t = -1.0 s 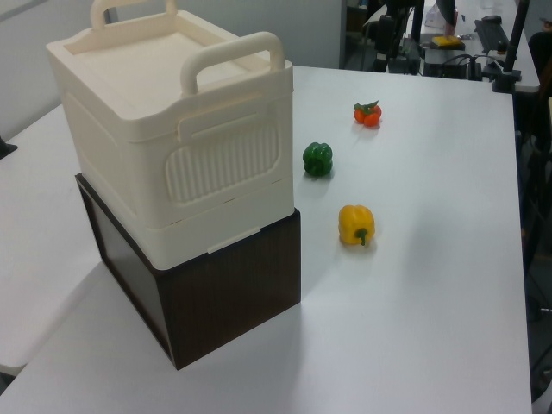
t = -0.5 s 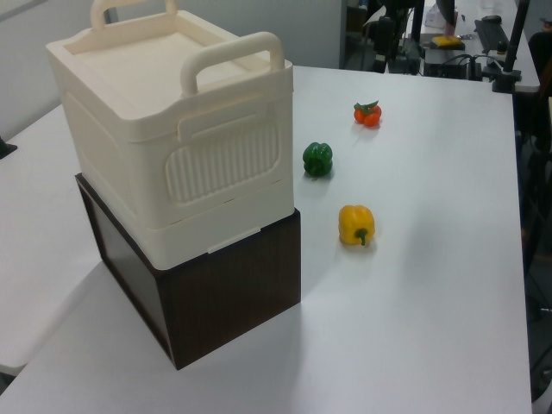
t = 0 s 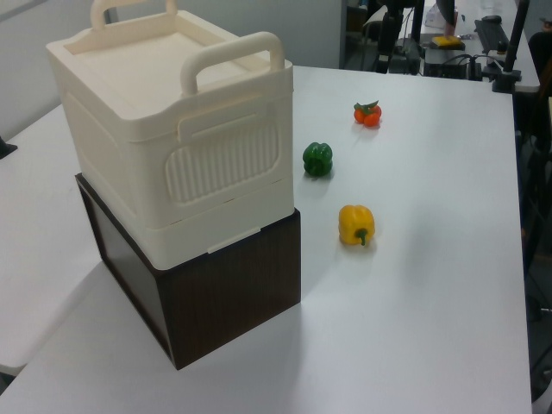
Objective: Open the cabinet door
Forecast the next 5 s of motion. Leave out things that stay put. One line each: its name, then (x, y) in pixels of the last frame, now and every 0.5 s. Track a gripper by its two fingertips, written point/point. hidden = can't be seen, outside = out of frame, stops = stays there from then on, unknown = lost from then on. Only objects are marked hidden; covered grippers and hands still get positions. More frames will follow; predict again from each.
cream plastic cabinet door: hidden hidden hidden hidden hidden hidden hidden hidden (255, 104) (267, 96) (271, 82)
gripper: (389, 60)/(384, 74) (374, 67)/(381, 79) (343, 80)/(358, 88) (322, 91)/(334, 97) (299, 101)/(311, 109) (277, 112)/(288, 121) (278, 119)/(283, 123) (282, 119)/(286, 123) (308, 109)/(312, 112) (332, 93)/(336, 95) (343, 75)/(350, 80)

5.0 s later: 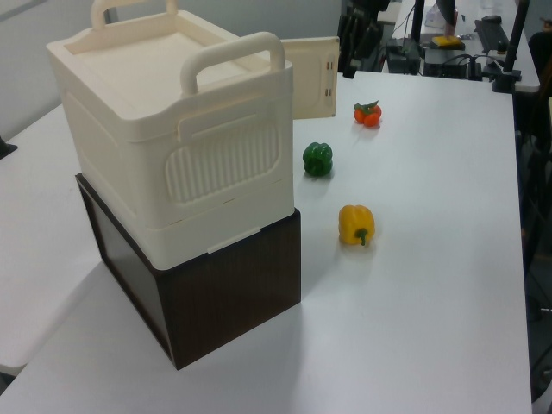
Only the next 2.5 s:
cream plastic cabinet door: (271, 81) (265, 75) (260, 71) stops
gripper: (344, 74)/(350, 79) (330, 46)/(338, 61) (320, 31)/(324, 48) (327, 26)/(330, 43) (391, 33)/(399, 40) (403, 46)/(391, 54)

